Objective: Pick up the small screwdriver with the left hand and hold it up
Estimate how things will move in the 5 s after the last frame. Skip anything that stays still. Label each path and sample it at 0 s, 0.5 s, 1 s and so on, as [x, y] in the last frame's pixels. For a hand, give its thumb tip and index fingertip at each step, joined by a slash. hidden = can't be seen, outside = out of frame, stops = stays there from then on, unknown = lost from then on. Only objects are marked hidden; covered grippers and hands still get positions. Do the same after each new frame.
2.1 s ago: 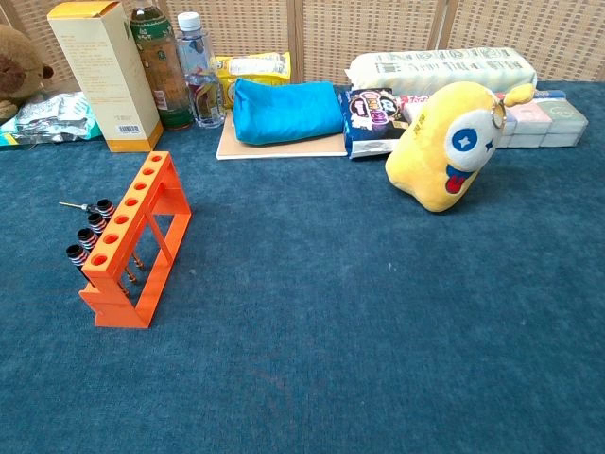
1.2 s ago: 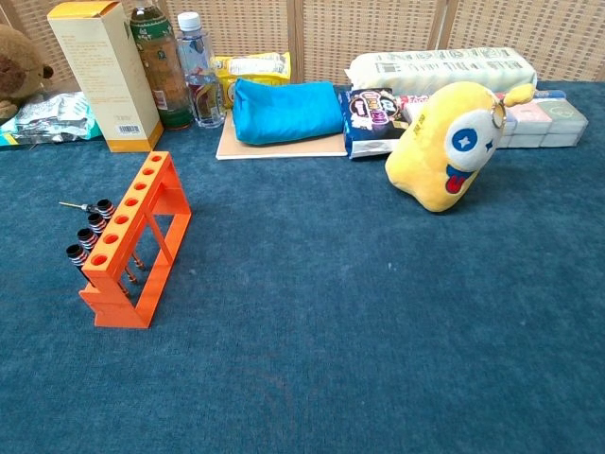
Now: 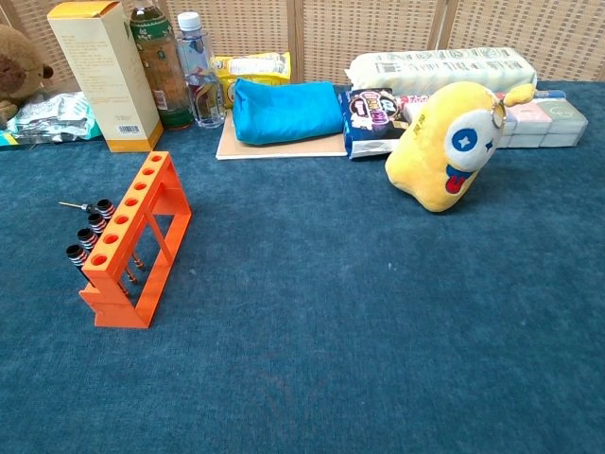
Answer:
small black-handled screwdriver: [92, 208] [92, 208] [92, 208] [92, 208] [92, 208] [92, 208] [92, 208] [93, 205] [64, 183] [29, 162] [35, 152]
left robot hand: outside [50, 199]/[79, 173] [79, 219]/[106, 195] [100, 215]/[124, 196] [100, 222]/[123, 201] [104, 224]/[126, 203] [103, 223]/[122, 205] [100, 219]/[114, 206] [61, 197]/[77, 186] [21, 174]/[36, 159] [22, 157]/[34, 136]

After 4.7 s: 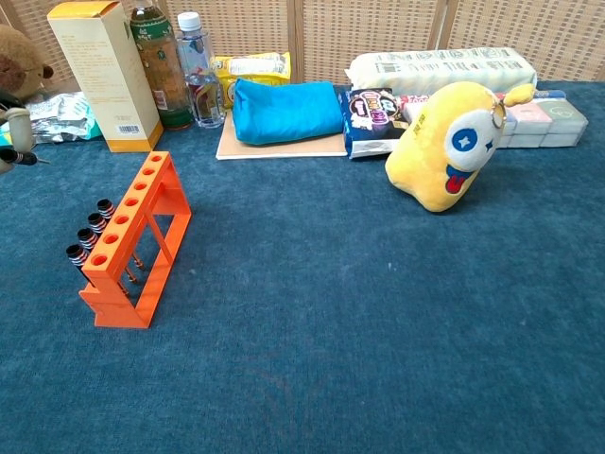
small black-handled screwdriver: [18, 157] [46, 149] [68, 144] [70, 145] [63, 144] [75, 152] [78, 165] [93, 171] [90, 167] [91, 168] [95, 172]
left robot hand: [10, 166]/[24, 149] [30, 151]/[40, 128] [49, 140]/[56, 114] [52, 139]/[58, 113] [47, 137]/[51, 112] [57, 143]/[60, 120] [59, 155]/[64, 133] [74, 162]/[78, 140] [72, 157]/[76, 136] [73, 159]/[77, 138] [78, 162]/[81, 142]

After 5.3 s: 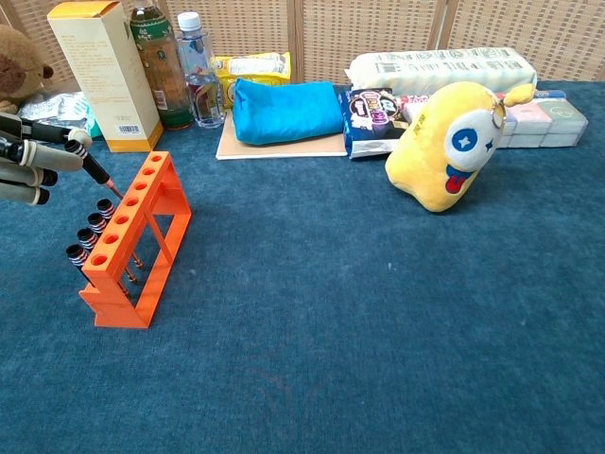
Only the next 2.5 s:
small black-handled screwdriver: [98, 174] [104, 178] [117, 190] [134, 207] stops
left robot hand: [80, 163]/[84, 143] [88, 168]/[91, 148] [87, 162]/[104, 141] [82, 149]/[122, 128] [9, 90]/[40, 44] outside

